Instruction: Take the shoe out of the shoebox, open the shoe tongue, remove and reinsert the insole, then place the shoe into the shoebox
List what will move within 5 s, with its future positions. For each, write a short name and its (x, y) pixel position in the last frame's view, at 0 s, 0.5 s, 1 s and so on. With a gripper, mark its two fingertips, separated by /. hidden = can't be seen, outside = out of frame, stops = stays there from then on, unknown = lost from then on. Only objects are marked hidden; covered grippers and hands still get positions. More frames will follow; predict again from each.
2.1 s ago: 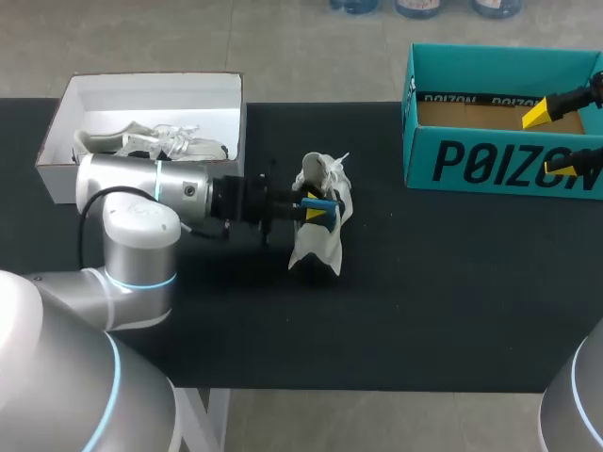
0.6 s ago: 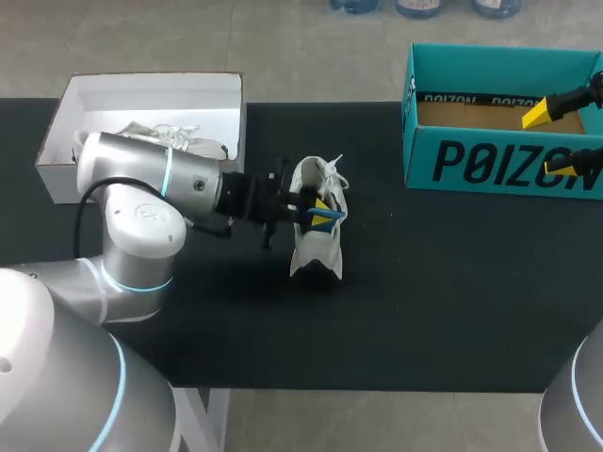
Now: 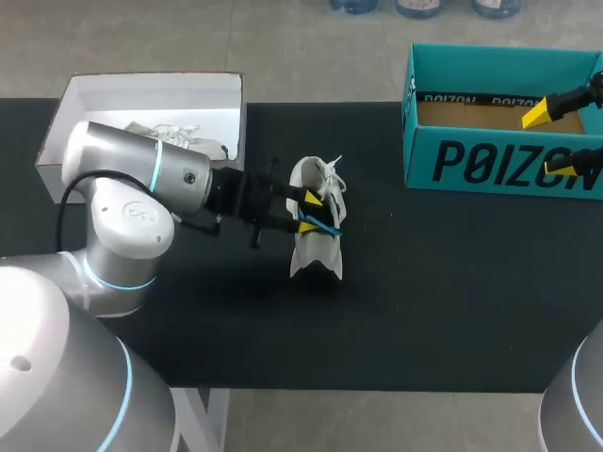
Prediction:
robot's left gripper: (319, 208)/(316, 225) (318, 213)/(316, 221) (316, 218)/(316, 219) (315, 218)/(315, 219) (324, 208)/(321, 231) (314, 222)/(314, 224) (311, 215)/(310, 216) (321, 205)/(317, 221) (314, 220)/(314, 221) (319, 213)/(316, 224) (317, 224)/(317, 225)

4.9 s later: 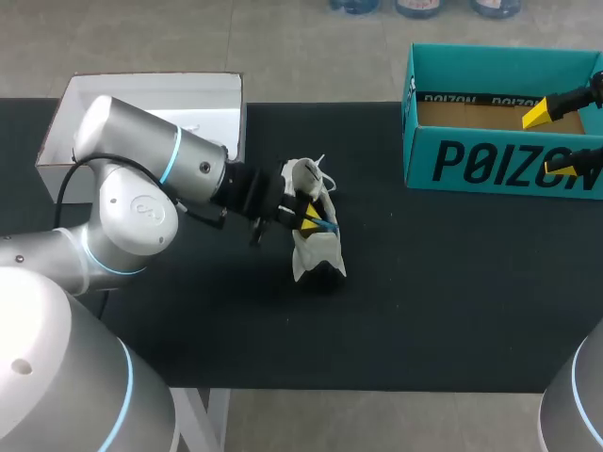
robot's left gripper: (318, 223)/(318, 224) (314, 222)/(314, 223) (321, 217)/(316, 233) (316, 230)/(316, 231) (327, 219)/(323, 232) (319, 209)/(310, 233) (311, 205)/(311, 205) (300, 209)/(300, 209) (305, 209)/(305, 209) (306, 217)/(306, 217) (318, 227)/(318, 227)

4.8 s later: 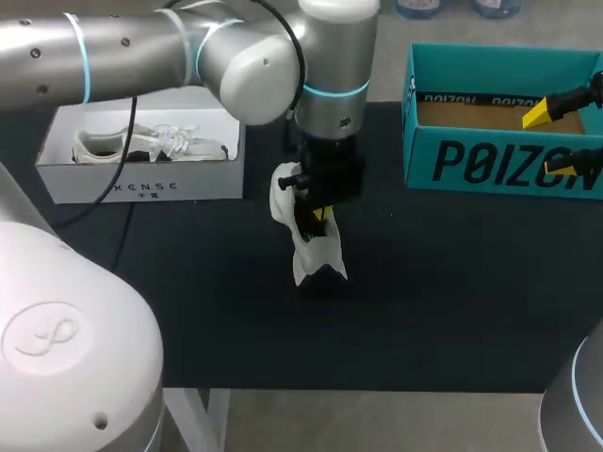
robot's left gripper: (320, 216)/(320, 216) (310, 234)/(310, 234) (308, 251)/(308, 251) (317, 242)/(317, 242) (315, 255)/(315, 255) (314, 232)/(314, 232) (309, 219)/(294, 222) (325, 214)/(282, 223) (326, 209)/(283, 218) (318, 184)/(274, 195) (307, 172)/(284, 178)

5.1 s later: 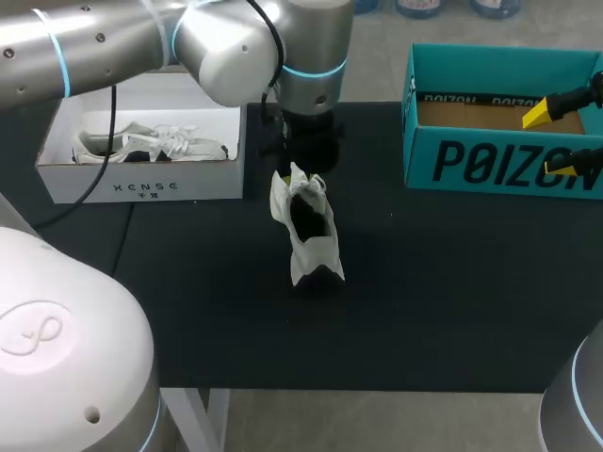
white sneaker: (307, 224) (307, 224) (307, 224) (307, 224) (307, 224) (307, 224) (307, 224) (304, 223) (296, 219) (300, 203) (303, 186)
robot's left gripper: (306, 177)/(289, 182) (301, 216)/(301, 216) (300, 213)/(300, 213) (307, 225)/(307, 225) (327, 232)/(325, 250) (314, 233)/(326, 266) (309, 239)/(317, 271) (312, 246)/(316, 283) (318, 268)/(320, 280) (328, 253)/(329, 260) (330, 238)/(331, 246)

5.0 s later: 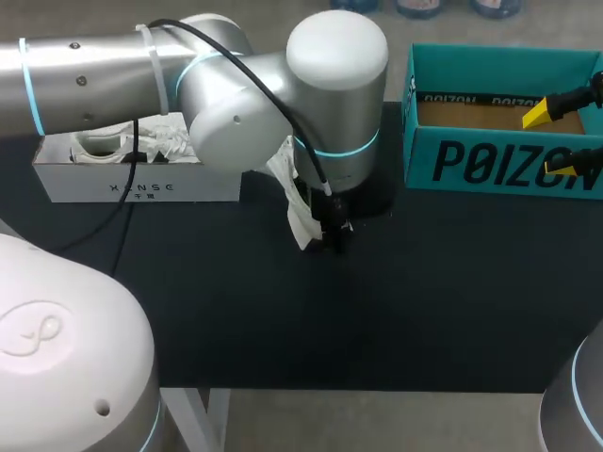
white sneaker: (303, 186) (302, 169) (300, 151) (300, 153) (253, 122) (231, 115) (211, 99) (172, 83) (137, 69) (135, 63) (117, 63)
robot's left gripper: (330, 238)/(331, 246) (329, 232)/(329, 239) (305, 217)/(302, 224) (258, 209)/(251, 214) (186, 159)/(177, 161) (145, 127)/(136, 126) (135, 111)/(127, 109) (75, 84)/(67, 82) (61, 66)/(53, 63) (62, 63)/(55, 60) (43, 52)/(36, 49)

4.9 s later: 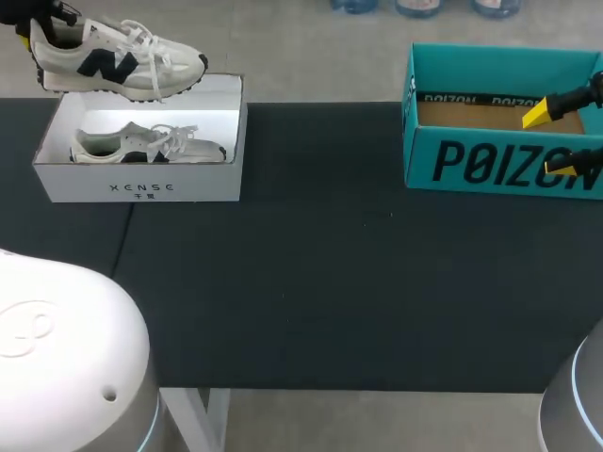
white sneaker: (115, 61) (126, 71) (136, 84) (147, 102) (154, 113) stops
robot's left gripper: (41, 53)/(34, 50) (56, 68)/(50, 65) (77, 78)/(70, 75) (88, 106)/(82, 104) (94, 120)/(88, 118) (113, 112)/(84, 104) (114, 89)/(74, 86) (101, 95)/(58, 93) (94, 123)/(50, 123) (106, 146)/(64, 145) (101, 154)/(69, 155)

